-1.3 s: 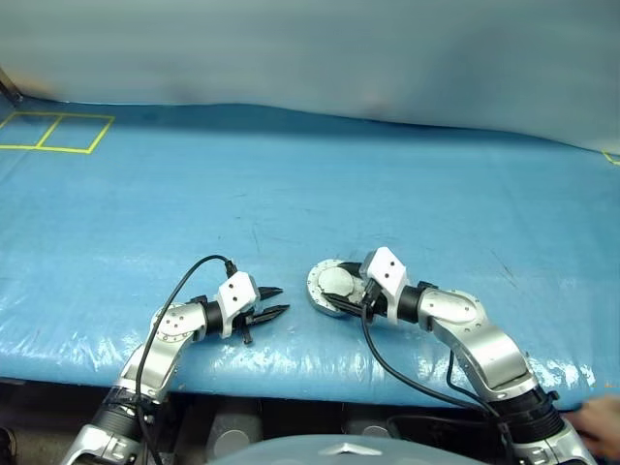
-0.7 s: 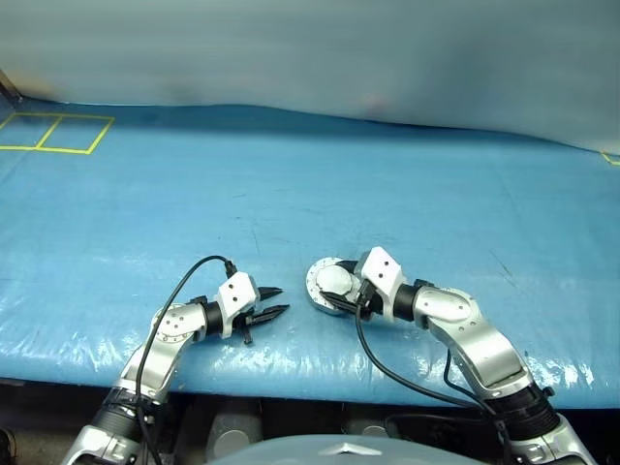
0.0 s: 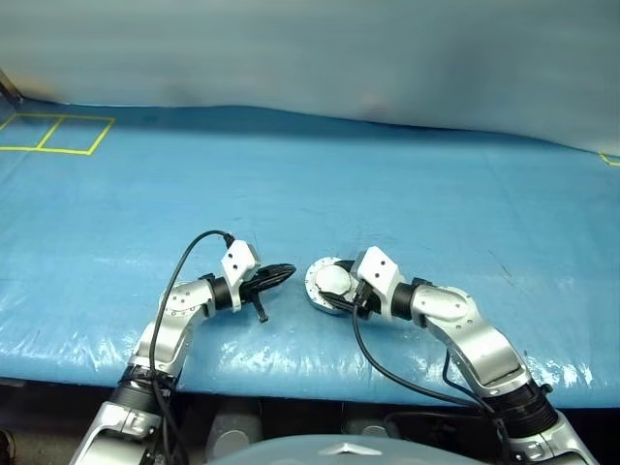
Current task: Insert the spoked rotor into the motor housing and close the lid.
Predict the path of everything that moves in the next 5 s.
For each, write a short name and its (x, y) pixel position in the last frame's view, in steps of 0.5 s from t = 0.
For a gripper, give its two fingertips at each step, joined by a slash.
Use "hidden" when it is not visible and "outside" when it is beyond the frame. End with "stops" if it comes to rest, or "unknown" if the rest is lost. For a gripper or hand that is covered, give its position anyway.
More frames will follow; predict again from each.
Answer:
round silver motor housing with lid: (331, 286) (334, 286) (336, 287) (338, 287) (337, 287) (334, 284) (332, 283) (341, 244) (328, 228) (317, 240) (304, 248)
left gripper: (294, 266)/(295, 269) (311, 277)/(313, 280) (316, 276)/(318, 280) (317, 277)/(319, 280) (317, 277)/(319, 280) (312, 277)/(314, 280) (311, 273)/(313, 276) (300, 254)/(309, 258) (309, 245)/(313, 236) (314, 248)/(321, 234) (312, 245)/(319, 232)
right gripper: (319, 292)/(334, 263) (319, 293)/(336, 263) (324, 286)/(343, 259) (338, 258)/(361, 248) (348, 273)/(353, 282) (350, 275)/(353, 283) (349, 271)/(352, 280) (361, 236)/(362, 248) (350, 221)/(350, 235) (338, 232)/(339, 245) (325, 237)/(328, 247)

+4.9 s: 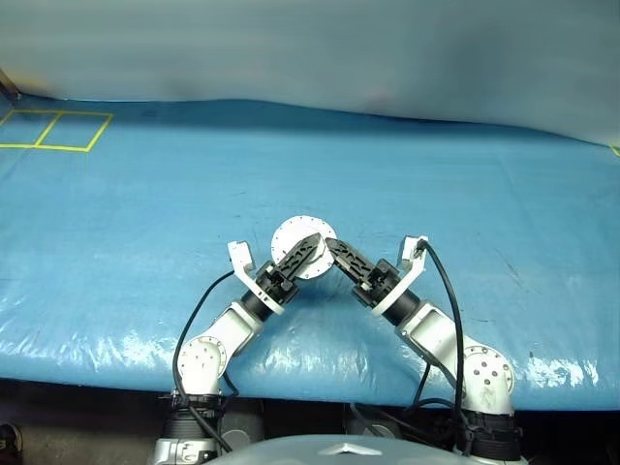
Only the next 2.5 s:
round silver motor housing with lid: (304, 248) (301, 247) (239, 216) (205, 219) (195, 224) (193, 225)
left gripper: (313, 246)/(321, 232) (306, 242)/(312, 230) (244, 213)/(244, 200) (196, 220)/(193, 205) (170, 239)/(166, 228) (267, 214)/(301, 241)
right gripper: (325, 238)/(328, 248) (325, 232)/(327, 242) (338, 228)/(342, 238) (337, 229)/(341, 239) (341, 232)/(350, 237) (362, 229)/(391, 218)

